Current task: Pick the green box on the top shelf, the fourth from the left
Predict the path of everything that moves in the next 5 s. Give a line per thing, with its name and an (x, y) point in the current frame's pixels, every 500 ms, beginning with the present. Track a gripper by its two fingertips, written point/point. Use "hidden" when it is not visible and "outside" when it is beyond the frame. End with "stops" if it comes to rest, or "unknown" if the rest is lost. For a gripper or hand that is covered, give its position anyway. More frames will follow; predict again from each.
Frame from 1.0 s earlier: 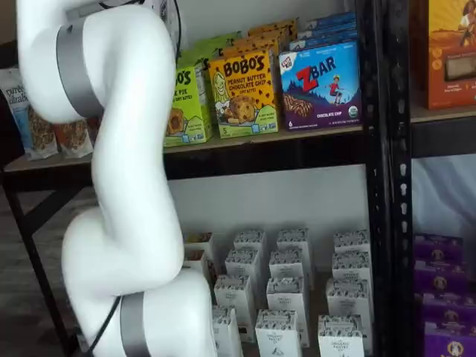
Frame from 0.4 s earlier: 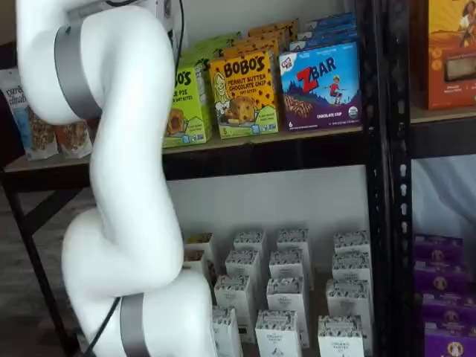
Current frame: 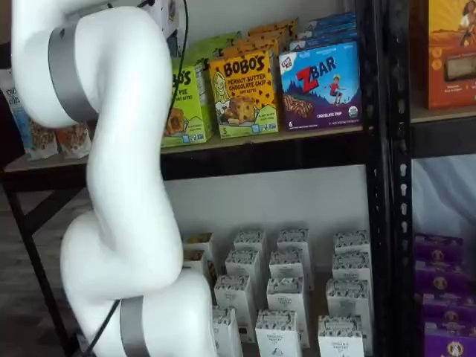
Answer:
white robot gripper: (154, 62)/(167, 54) (161, 67)/(173, 59) (165, 73)/(178, 65) (167, 77)/(179, 69) (168, 81)/(179, 73) (168, 83)/(179, 75) (169, 83)/(178, 77) (170, 83)/(177, 78) (169, 83)/(176, 79) (168, 82)/(174, 78) (167, 80)/(173, 77)

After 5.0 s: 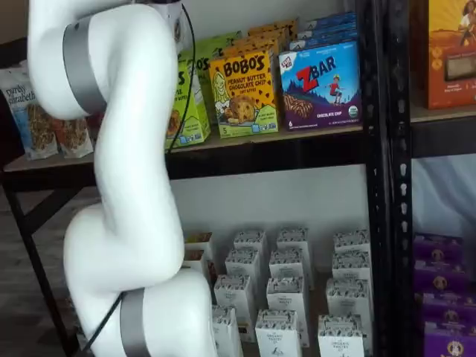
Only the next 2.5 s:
green Bobo's apple pie box: (178, 103) (177, 102) (174, 99) (170, 101) (165, 103) (168, 111)
white robot gripper: (167, 80)/(173, 77) (164, 78)/(170, 74) (161, 75)/(167, 71) (157, 76)/(163, 73) (152, 77)/(158, 74) (154, 85)/(160, 81)

